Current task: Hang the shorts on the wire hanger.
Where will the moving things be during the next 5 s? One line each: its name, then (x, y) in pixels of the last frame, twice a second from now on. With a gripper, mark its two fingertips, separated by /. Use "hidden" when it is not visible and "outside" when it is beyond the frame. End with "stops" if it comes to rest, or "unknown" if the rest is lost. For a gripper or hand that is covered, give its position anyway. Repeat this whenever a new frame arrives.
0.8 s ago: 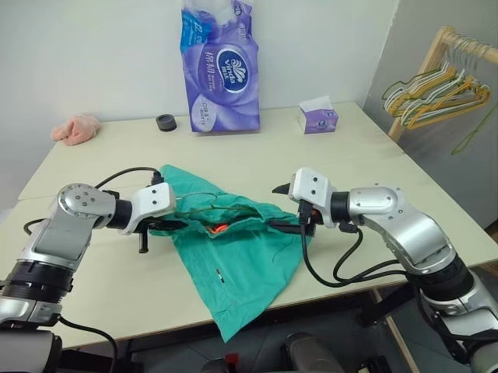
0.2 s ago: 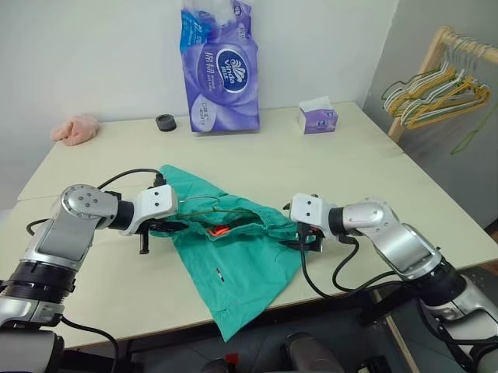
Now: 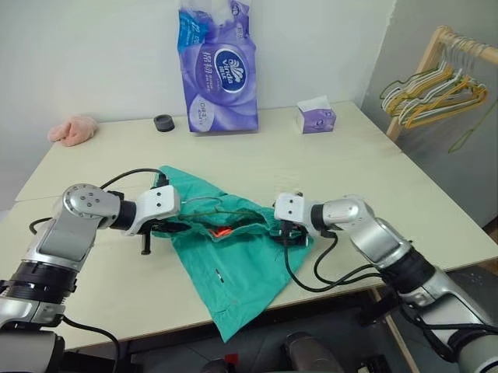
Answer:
teal shorts: (232, 246) (232, 248) (233, 249) (243, 245) (257, 240) (270, 241) (299, 240) (352, 245) (428, 242) (456, 200) (462, 198)
green wire hanger: (220, 218) (223, 218) (225, 218) (237, 203) (253, 180) (272, 176) (323, 176) (398, 183) hidden hidden hidden
left gripper: (187, 222)/(191, 228) (183, 212)/(189, 227) (180, 203)/(187, 226) (156, 188)/(168, 214) (145, 175)/(162, 199) (182, 175)/(195, 201) (207, 176)/(218, 202) (253, 178)/(261, 207) (317, 175)/(326, 211) (364, 141)/(382, 186) (408, 106)/(434, 154)
right gripper: (272, 205)/(268, 237) (274, 214)/(272, 236) (277, 223)/(275, 235) (285, 220)/(283, 226) (295, 210)/(293, 216) (307, 213)/(304, 219) (345, 218)/(342, 223) (408, 232)/(405, 237) outside outside outside

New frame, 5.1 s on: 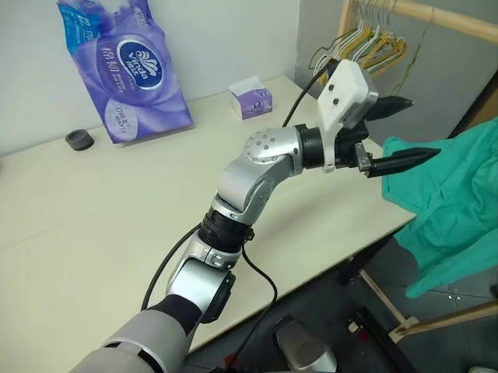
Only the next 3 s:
teal shorts: (463, 199) (463, 196) (463, 194) (462, 193) (461, 192) (467, 193) (476, 221)
left gripper: (414, 102)/(441, 150) (415, 91)/(444, 138) (416, 82)/(447, 130) (414, 84)/(444, 133) (397, 91)/(424, 139) (311, 113)/(342, 146) (186, 154)/(226, 162)

